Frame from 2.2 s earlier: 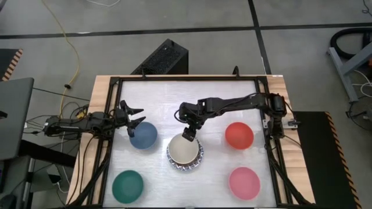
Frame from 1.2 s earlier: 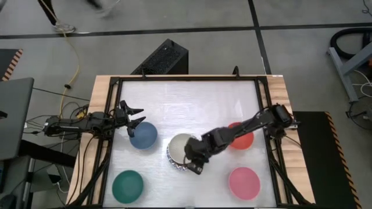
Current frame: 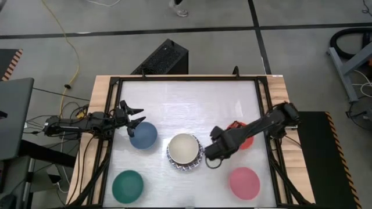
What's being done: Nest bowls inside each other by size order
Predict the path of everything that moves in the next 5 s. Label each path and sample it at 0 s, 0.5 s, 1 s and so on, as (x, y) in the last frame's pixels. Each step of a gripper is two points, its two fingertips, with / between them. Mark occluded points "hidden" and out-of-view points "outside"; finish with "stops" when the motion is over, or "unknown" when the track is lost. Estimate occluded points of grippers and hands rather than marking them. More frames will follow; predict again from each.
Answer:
red bowl: (239, 136) (239, 136) (239, 136) (239, 136) (240, 132) (236, 124) (219, 113) (197, 109) (184, 126) (181, 136) (183, 142)
robot's right gripper: (226, 142)/(231, 134) (234, 140)/(241, 135) (230, 142)/(236, 136) (226, 142)/(232, 137) (230, 141)/(235, 136) (229, 137)/(229, 136) (209, 125)/(209, 125) (191, 121)/(191, 121) (186, 143)/(186, 143) (186, 154)/(186, 153) (189, 161)/(188, 160)

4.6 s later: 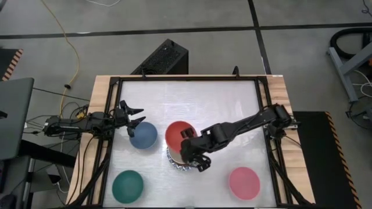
red bowl: (181, 136) (184, 144) (184, 144) (184, 145) stops
robot's right gripper: (186, 154)/(186, 153) (189, 161)/(189, 161) (188, 161)/(188, 161) (190, 163)/(189, 162) (188, 163)/(188, 162) (188, 163)/(187, 162) (187, 161)/(186, 159) (187, 161)/(186, 156) (185, 167)/(184, 160) (184, 162)/(184, 160) (184, 161)/(184, 160)

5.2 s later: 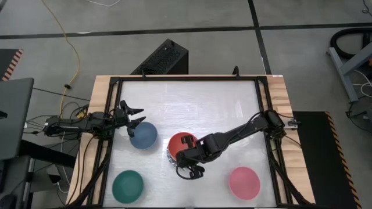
robot's right gripper: (183, 160)/(183, 159) (183, 159)/(183, 158) (183, 159)/(183, 159) (183, 161)/(183, 160) (181, 160)/(181, 159) (163, 152)/(162, 151) (151, 146)/(149, 139) (145, 147)/(142, 138) (143, 149)/(141, 140) (143, 133)/(145, 124) (151, 124)/(154, 117)

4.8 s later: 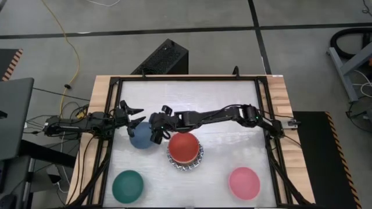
blue bowl: (143, 135) (143, 135) (143, 135) (143, 135) (145, 134) (145, 134) (145, 134) (147, 132) (150, 129) (153, 126) (165, 111)
robot's right gripper: (150, 128)/(153, 120) (151, 122)/(155, 115) (150, 124)/(154, 117) (151, 126)/(154, 119) (152, 128)/(156, 121) (149, 126)/(152, 119) (155, 123)/(159, 117) (155, 126)/(158, 121) (158, 123)/(159, 123) (162, 115)/(162, 115) (173, 101)/(174, 101)

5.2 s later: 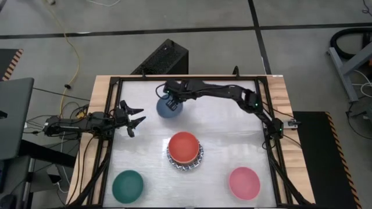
blue bowl: (170, 106) (181, 97) (199, 97) (212, 109) (211, 123) (191, 137) (188, 145) (186, 146) stops
robot's right gripper: (178, 96)/(178, 96) (190, 85)/(190, 85) (211, 83)/(211, 83) (232, 93)/(232, 93) (221, 116)/(222, 115) (199, 125)/(199, 125) (196, 134)/(196, 133) (192, 134)/(192, 134) stops

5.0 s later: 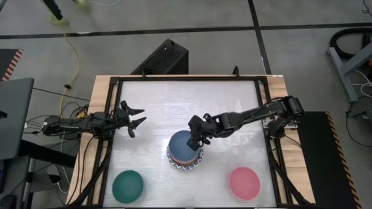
robot's right gripper: (190, 133)/(191, 132) (190, 135)/(191, 133) (190, 137)/(191, 135) (189, 137)/(192, 130) (197, 140)/(200, 134) (231, 152)/(235, 147) (248, 168)/(253, 164) (257, 167)/(263, 165) (253, 171)/(258, 168) stops

